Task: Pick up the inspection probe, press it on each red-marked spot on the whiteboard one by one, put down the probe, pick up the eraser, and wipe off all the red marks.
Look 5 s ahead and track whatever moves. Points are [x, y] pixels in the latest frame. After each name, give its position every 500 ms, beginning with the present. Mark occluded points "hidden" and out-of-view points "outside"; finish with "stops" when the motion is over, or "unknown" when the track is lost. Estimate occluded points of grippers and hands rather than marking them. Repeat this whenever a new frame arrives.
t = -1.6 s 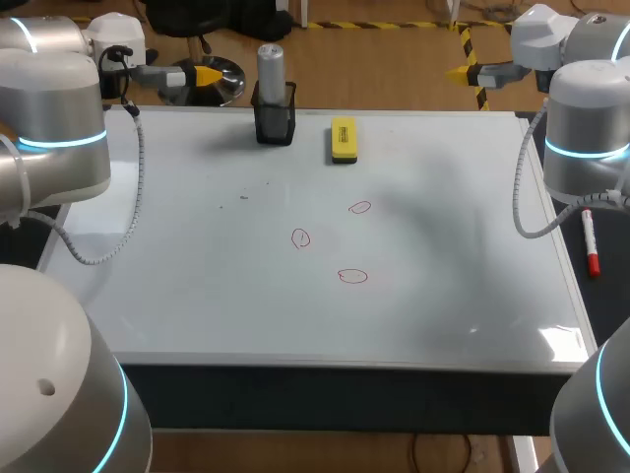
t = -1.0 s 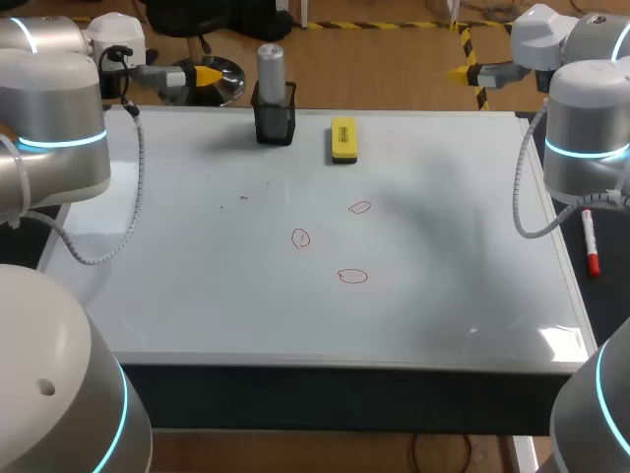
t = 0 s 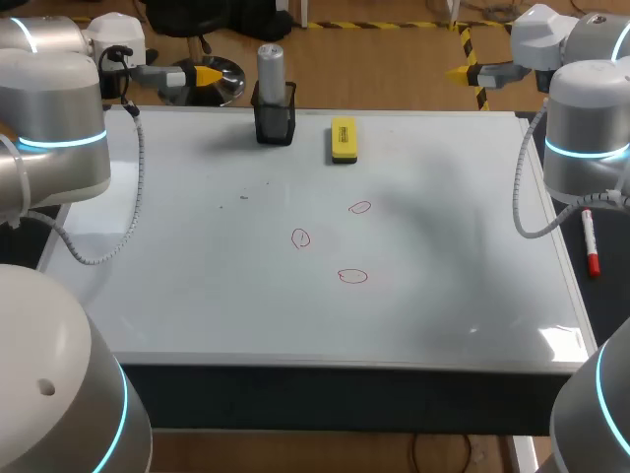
robot's left gripper: [185, 62] [185, 62] [189, 62] [209, 63] [233, 70] [246, 73] [259, 74] [265, 74] [261, 79] [267, 72] [279, 72]

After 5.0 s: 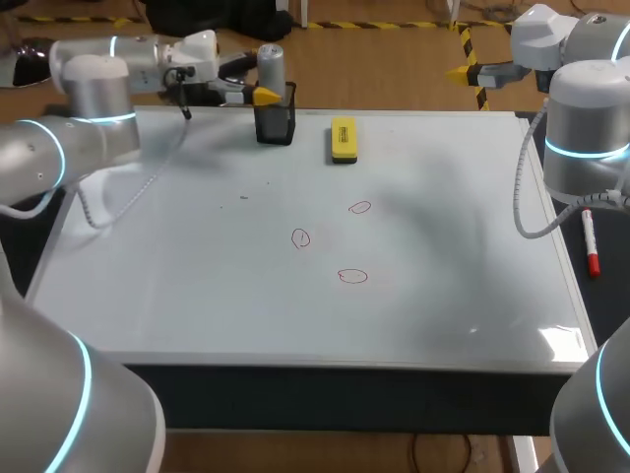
silver inspection probe: [273, 92] [272, 89] [272, 86] [272, 84] [269, 64] [265, 44] [257, 31] [231, 48] [209, 72] [202, 101] [208, 115]
robot's left gripper: [279, 72] [281, 74] [279, 75] [277, 72] [276, 49] [276, 27] [260, 12] [233, 25] [215, 61] [209, 90] [216, 101]

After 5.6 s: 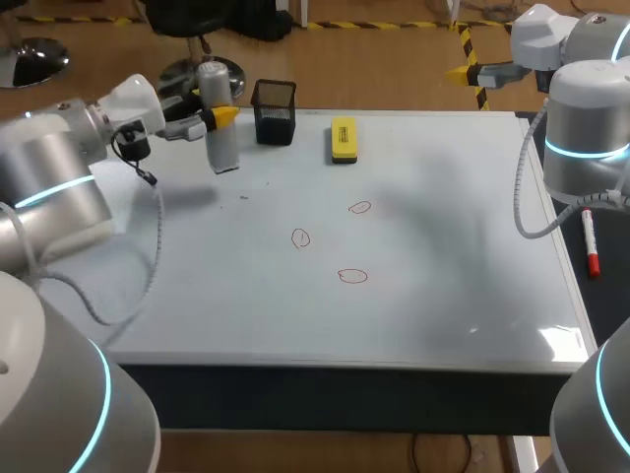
robot's right gripper: [478, 53] [478, 53] [474, 54] [447, 39] [417, 50] [401, 73] [393, 87] [368, 97] [356, 105] [351, 115] [347, 128]

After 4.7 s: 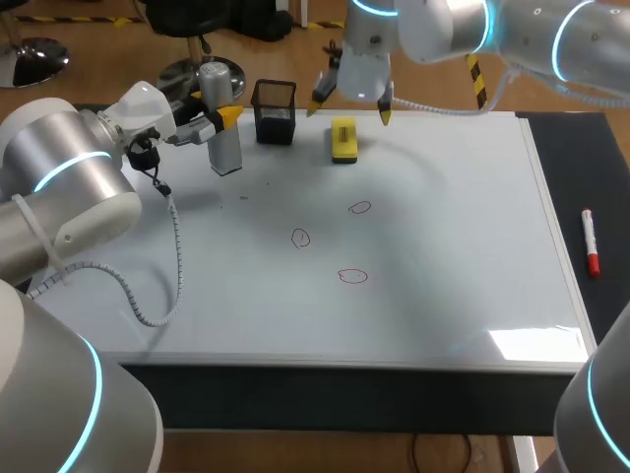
yellow whiteboard eraser: [344, 140] [344, 140] [344, 140] [345, 139] [351, 139] [364, 132] [384, 122] [408, 117] [435, 122] [458, 136] [467, 140]
robot's right gripper: [349, 119] [348, 130] [348, 138] [349, 141] [352, 141] [363, 133] [386, 122] [412, 118] [439, 122] [461, 138] [474, 142]

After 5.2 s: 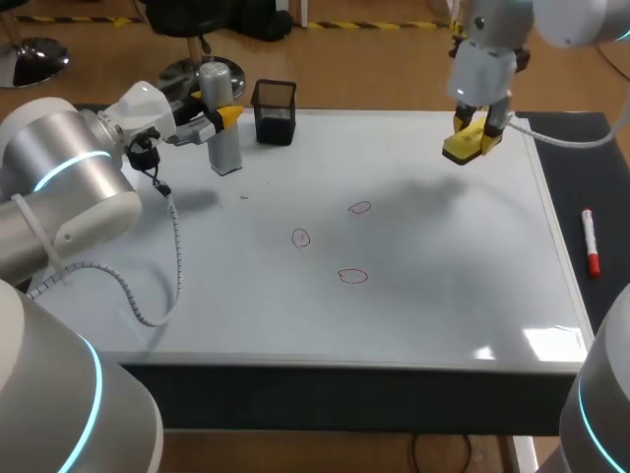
silver inspection probe: [219, 118] [219, 118] [226, 116] [250, 135] [273, 154] [292, 172] [296, 183] [300, 190] [299, 193] [297, 193] [289, 180]
robot's left gripper: [222, 102] [222, 102] [227, 100] [260, 112] [287, 136] [298, 156] [302, 167] [305, 175] [303, 177] [303, 180] [298, 165]

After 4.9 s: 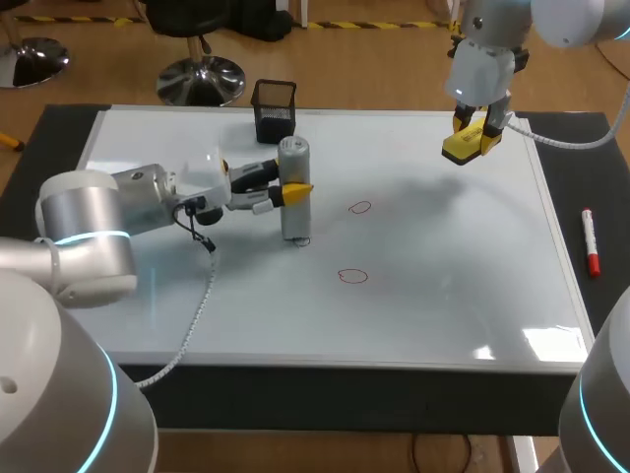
silver inspection probe: [294, 187] [270, 150] [243, 133] [216, 115] [204, 109] stops
yellow whiteboard eraser: [471, 141] [471, 141] [471, 141] [471, 141] [471, 141] [469, 141] [449, 143] [399, 148] [344, 157] [304, 193] [283, 222]
robot's left gripper: [300, 173] [273, 133] [232, 105] [209, 94] stops
robot's right gripper: [473, 142] [473, 142] [473, 142] [473, 142] [473, 142] [473, 142] [454, 144] [400, 147] [348, 156] [308, 192] [287, 218]

